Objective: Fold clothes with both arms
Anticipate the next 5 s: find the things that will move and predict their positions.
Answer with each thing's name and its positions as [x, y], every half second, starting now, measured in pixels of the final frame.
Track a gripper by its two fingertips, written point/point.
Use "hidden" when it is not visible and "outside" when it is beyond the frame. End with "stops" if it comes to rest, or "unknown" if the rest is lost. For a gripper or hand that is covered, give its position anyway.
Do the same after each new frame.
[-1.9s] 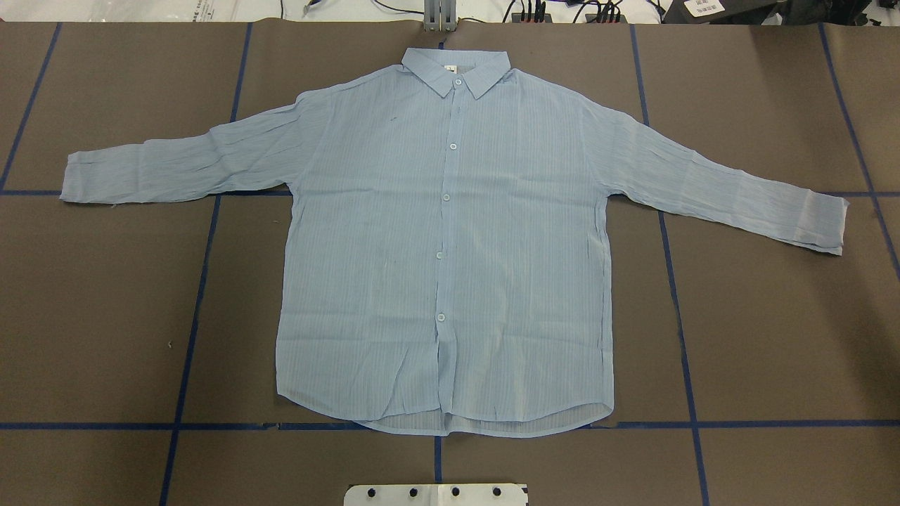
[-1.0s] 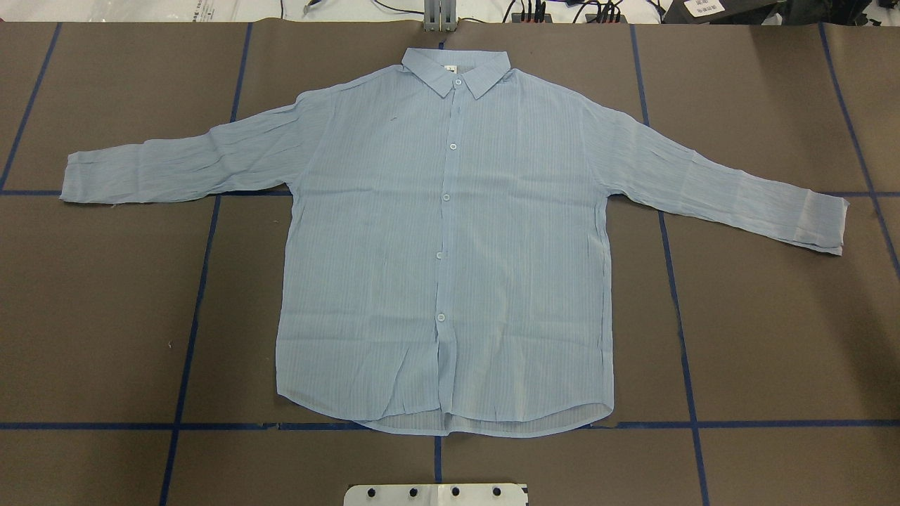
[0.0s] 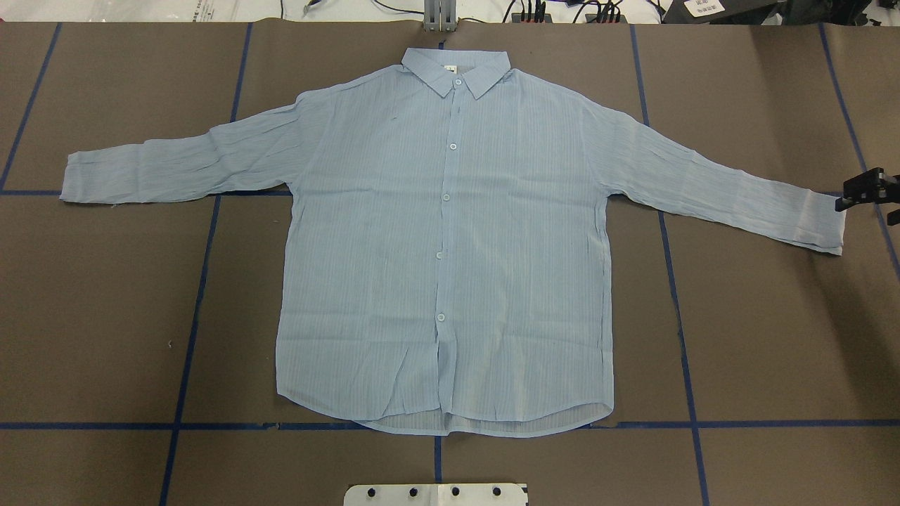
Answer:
light blue button-up shirt: [450, 238] [450, 238] [450, 238] [450, 238] [447, 238] [444, 238] [437, 238] [426, 239] [417, 240] stops
robot's right gripper: [827, 213]/[874, 227] [813, 221]/[856, 235] [811, 225]/[851, 238] [815, 230]/[850, 242] [827, 235]/[835, 238] [809, 211]/[810, 212] [693, 155]/[694, 155] [554, 118]/[555, 119] [443, 132]/[444, 133] [410, 147]/[411, 147] [381, 150]/[405, 162]

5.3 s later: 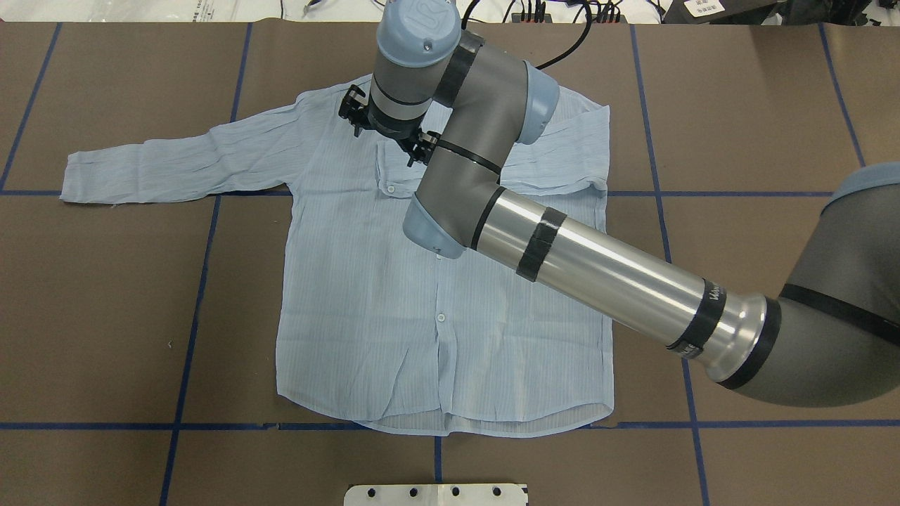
robot's left gripper: outside outside outside/[25, 174] [35, 184]/[79, 186] [52, 204]/[91, 206] [57, 205]/[85, 208] [47, 186]/[76, 189] [43, 180]/[72, 182] [47, 186]/[76, 186] stops
robot's right gripper: [365, 137]/[410, 162] [468, 144]/[515, 174] [568, 157]/[615, 186] [614, 163]/[662, 190] stops

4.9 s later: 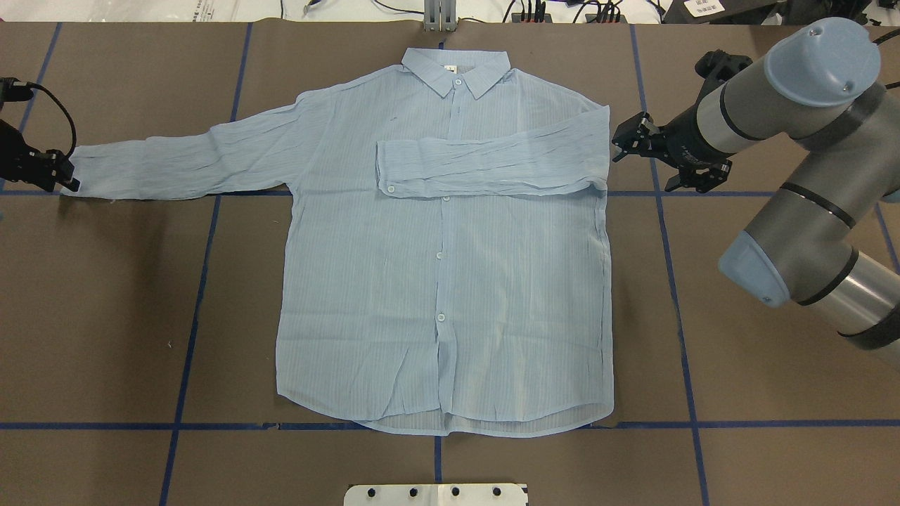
light blue button-up shirt: [413, 240] [413, 240] [413, 240] [413, 240] [414, 240] [416, 241] [427, 244] [438, 247] [448, 250] stops
robot's left gripper: [53, 188]/[78, 188] [56, 189]/[77, 189] [56, 190]/[77, 190] [56, 192]/[77, 192] [65, 192]/[74, 191] [96, 175]/[96, 175] [218, 145]/[219, 145] [414, 155]/[414, 155] [524, 177]/[524, 177] [545, 195]/[545, 194] [544, 201]/[570, 185]
robot's right gripper: [617, 159]/[665, 185] [616, 159]/[665, 186] [617, 158]/[665, 185] [617, 159]/[666, 185] [618, 159]/[666, 185] [618, 159]/[666, 186] [633, 160]/[682, 185] [669, 162]/[720, 183] [685, 164]/[736, 185] stops

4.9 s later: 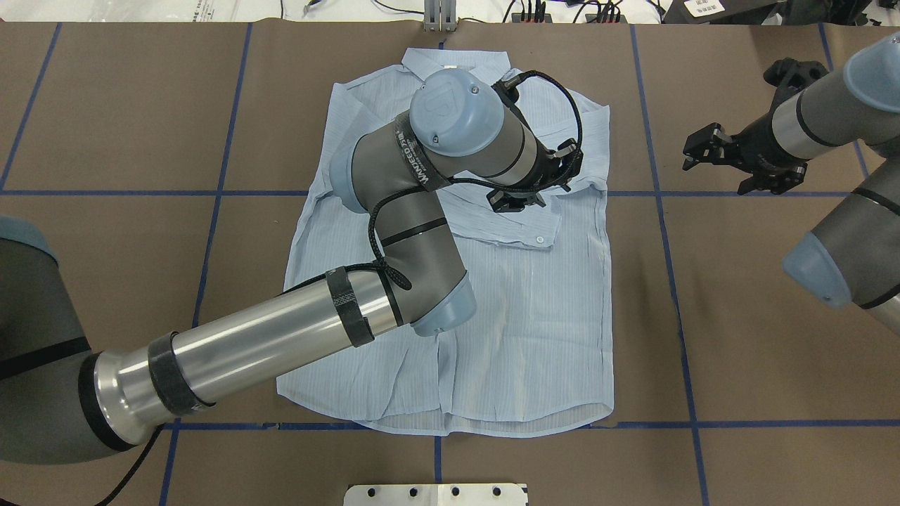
light blue button-up shirt: [451, 252] [451, 252] [451, 252] [451, 252] [451, 252] [451, 252] [451, 252] [451, 252] [453, 252] [459, 259] [466, 265]
robot's left gripper: [545, 200]/[564, 188] [497, 214]/[543, 188] [393, 207]/[440, 190] [368, 193]/[416, 177] [362, 192]/[409, 175] [360, 191]/[407, 174] [356, 194]/[402, 177] [353, 194]/[399, 178] [336, 223]/[382, 208] [287, 332]/[331, 317] [282, 403]/[323, 387]
robot's right gripper: [687, 167]/[737, 189] [655, 221]/[706, 245] [585, 321]/[632, 356] [580, 369]/[623, 407] [587, 377]/[630, 414] [587, 389]/[626, 422] [597, 400]/[613, 414] [605, 406]/[605, 407] [614, 409]/[614, 409] [639, 423]/[640, 423] [649, 426]/[650, 426]

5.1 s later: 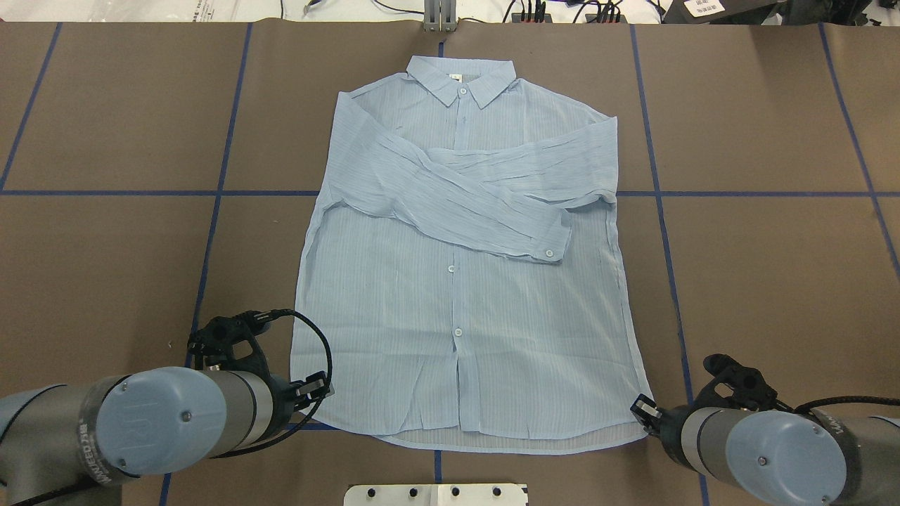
light blue button-up shirt: [467, 266] [470, 267] [471, 268] [471, 268] [471, 268] [471, 268] [475, 280] [481, 290] [481, 261] [480, 214] [480, 198]
robot's left gripper: [281, 405]/[322, 389] [279, 412]/[316, 398] [285, 414]/[317, 402] [289, 414]/[317, 404] [295, 414]/[319, 405] [308, 409]/[311, 408] [312, 413]/[312, 413] [315, 421]/[315, 421] [323, 278]/[323, 278] [340, 164]/[340, 163] [350, 127]/[350, 126]
robot's right gripper: [650, 426]/[650, 426] [656, 427]/[656, 427] [657, 426]/[657, 427] [657, 426]/[657, 426] [656, 426]/[657, 426] [657, 426]/[657, 426] [663, 435]/[664, 436] [678, 421]/[679, 422] [681, 306]/[681, 306] [658, 198]/[658, 199] [646, 147]/[646, 147]

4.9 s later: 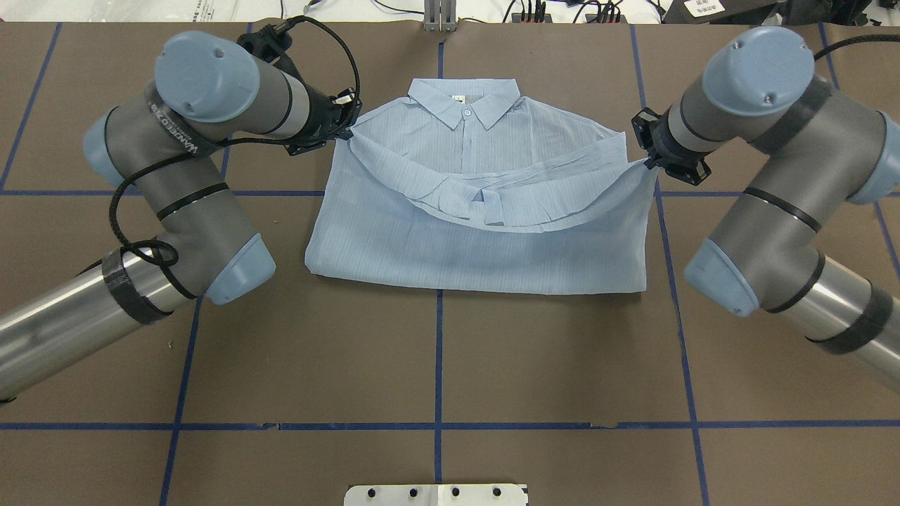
robot's left gripper: [349, 128]/[349, 128] [351, 126]/[351, 126] [345, 127]/[345, 127] [342, 128]/[343, 128] [336, 127]/[336, 127] [310, 136]/[324, 128] stops
robot's right gripper: [648, 152]/[648, 153] [633, 136]/[633, 136] [633, 134]/[633, 134] [635, 137]/[635, 138] [618, 124]/[635, 139] [616, 149]/[654, 181] [618, 214]/[655, 249] [614, 232]/[645, 263] [620, 246]/[636, 261] [633, 261]/[633, 261] [636, 269]/[636, 269]

